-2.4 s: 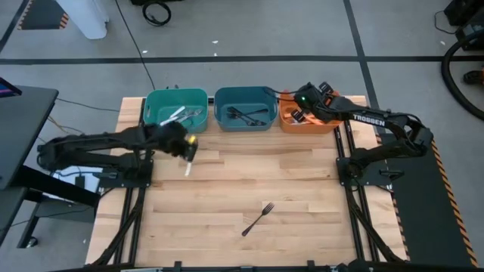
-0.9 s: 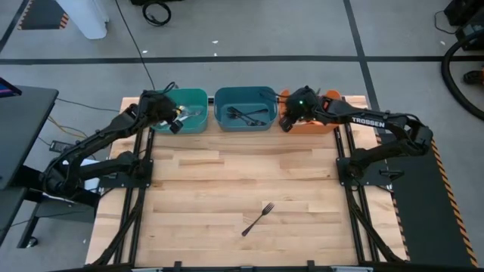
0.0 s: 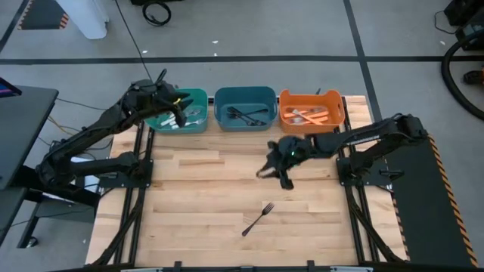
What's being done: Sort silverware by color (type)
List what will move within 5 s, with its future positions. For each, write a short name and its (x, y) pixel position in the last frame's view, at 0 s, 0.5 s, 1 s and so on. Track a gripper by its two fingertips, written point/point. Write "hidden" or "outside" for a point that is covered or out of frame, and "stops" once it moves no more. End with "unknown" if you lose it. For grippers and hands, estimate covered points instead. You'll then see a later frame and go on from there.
black fork: (258, 219) (258, 219) (258, 219) (258, 219) (259, 219) (254, 184) (255, 181) (253, 178) (252, 177) (252, 175) (256, 173)
robot's left gripper: (190, 93)/(193, 98) (189, 105)/(192, 110) (188, 105)/(191, 110) (188, 106)/(191, 110) (186, 107)/(189, 112) (185, 109)/(188, 114) stops
robot's right gripper: (263, 177)/(261, 171) (259, 204)/(256, 198) (262, 216)/(259, 211) (260, 219)/(257, 213) (260, 213)/(258, 207) (258, 185)/(258, 180) (259, 186)/(258, 180) (257, 183)/(256, 177) (257, 178)/(257, 173) (258, 178)/(258, 175) (261, 176)/(261, 176)

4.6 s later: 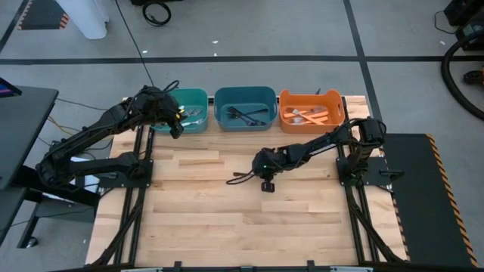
black fork: (252, 175) (257, 163) (265, 113) (261, 102) (257, 110) (253, 112) stops
robot's left gripper: (184, 111)/(187, 116) (184, 111)/(187, 115) (186, 106)/(190, 111) (187, 105)/(190, 109) (187, 105)/(191, 108) (166, 99)/(170, 102) (159, 112)/(163, 115) (172, 120)/(175, 124) (173, 123)/(177, 126) (176, 125)/(179, 129) (177, 126)/(180, 129)
robot's right gripper: (259, 177)/(259, 176) (262, 173)/(262, 173) (268, 119)/(268, 119) (259, 106)/(260, 106) (255, 102)/(258, 100) (273, 83)/(275, 80) (303, 92)/(305, 89) (307, 114)/(308, 112) (302, 126)/(303, 123) stops

